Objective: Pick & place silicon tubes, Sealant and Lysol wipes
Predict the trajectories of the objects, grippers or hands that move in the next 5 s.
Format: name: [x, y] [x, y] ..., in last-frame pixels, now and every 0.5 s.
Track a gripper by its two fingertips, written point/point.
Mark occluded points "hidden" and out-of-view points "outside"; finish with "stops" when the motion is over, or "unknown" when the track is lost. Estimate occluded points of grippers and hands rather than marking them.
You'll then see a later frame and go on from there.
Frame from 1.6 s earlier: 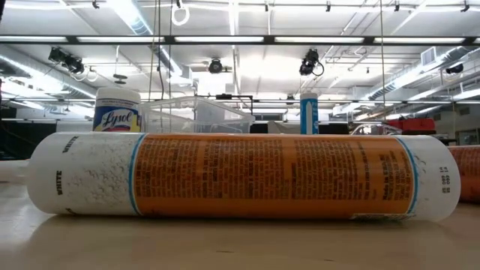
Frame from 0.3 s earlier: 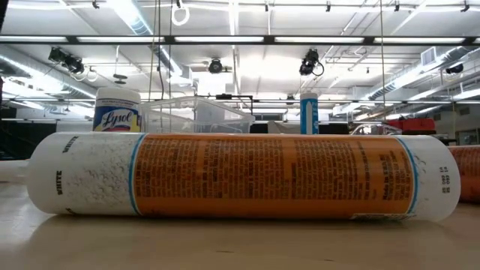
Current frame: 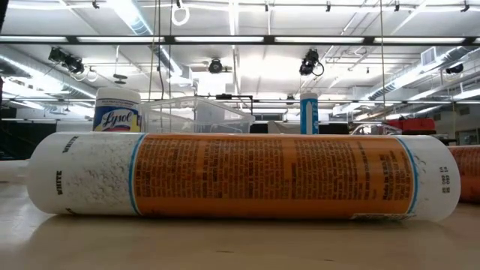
blue silicone sealant tube: hidden hidden hidden hidden [331, 26] [341, 76] [344, 100] [343, 116] [337, 124] [335, 128] [335, 128]
robot's right gripper: outside outside outside outside outside [323, 44]/[336, 49] [336, 74]/[350, 78] [325, 86]/[338, 89] [318, 95]/[331, 98] [316, 100]/[329, 102] [311, 96]/[329, 100]

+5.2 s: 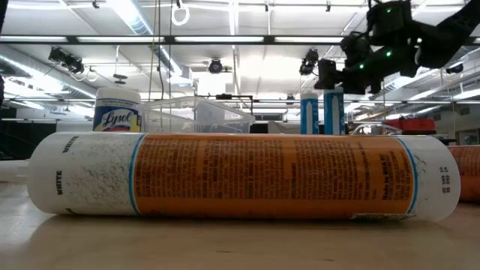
blue silicone sealant tube: hidden hidden hidden hidden hidden hidden hidden [269, 111] [259, 5] hidden hidden
robot's left gripper: outside outside [254, 63]/[281, 43] [266, 127]/[308, 109] [275, 179]/[334, 161] [264, 189]/[314, 179] [269, 187]/[298, 182] [266, 123]/[289, 117] [265, 17]/[283, 1] outside outside
robot's right gripper: [314, 87]/[332, 90] [329, 26]/[344, 38] [351, 12]/[361, 34] [352, 20]/[363, 43] [349, 24]/[360, 46] [348, 26]/[360, 47] [348, 26]/[360, 47] [347, 19]/[359, 41] outside outside outside

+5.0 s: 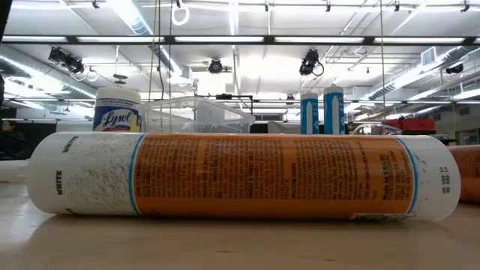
blue silicone sealant tube: hidden hidden hidden hidden [317, 2] [369, 15] [370, 44] [361, 61] [364, 68] [364, 91] [365, 111]
robot's right gripper: outside outside outside outside outside outside [350, 13]/[362, 21] [342, 24]/[353, 32] [343, 34]/[355, 39] [345, 52]/[357, 58] [349, 72]/[362, 78]

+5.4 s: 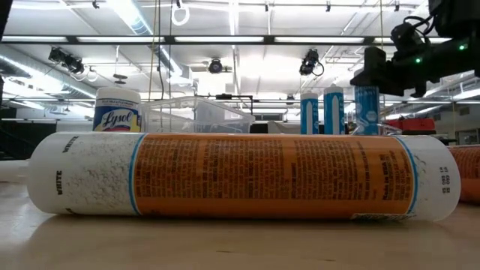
blue silicone sealant tube: [367, 121] [365, 125] [361, 129] stops
robot's left gripper: outside outside outside outside outside [273, 0]/outside outside [242, 28]/[259, 4] [200, 36]/[210, 23] [190, 21]/[192, 7] [187, 14]/outside
robot's right gripper: [351, 82]/[363, 87] [349, 87]/[361, 91] [344, 92]/[356, 96] [339, 91]/[354, 97] [334, 82]/[351, 87] [330, 44]/[347, 45] outside/[344, 3] [425, 30]/[415, 54] [412, 61]/[419, 79] [390, 94]/[419, 112] [376, 150]/[410, 153]

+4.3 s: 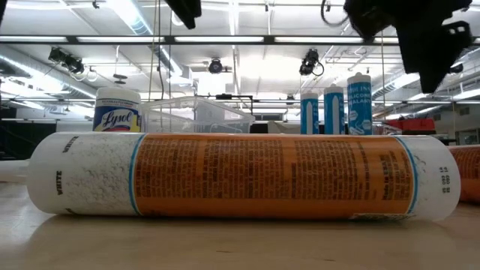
orange and white sealant tube: [465, 174] [465, 174] [465, 174] [465, 173] [448, 120] [404, 28] [366, 0] [340, 0] hidden hidden hidden
robot's left gripper: [192, 29]/[198, 17] [187, 14]/outside [187, 14]/outside [188, 14]/outside [189, 14]/outside [195, 12]/outside outside outside outside outside outside
robot's right gripper: [409, 76]/[425, 94] [377, 137]/[412, 141] [371, 178]/[411, 182] [379, 184]/[404, 187] [363, 142]/[384, 152] [329, 19]/[343, 43] outside outside outside outside outside

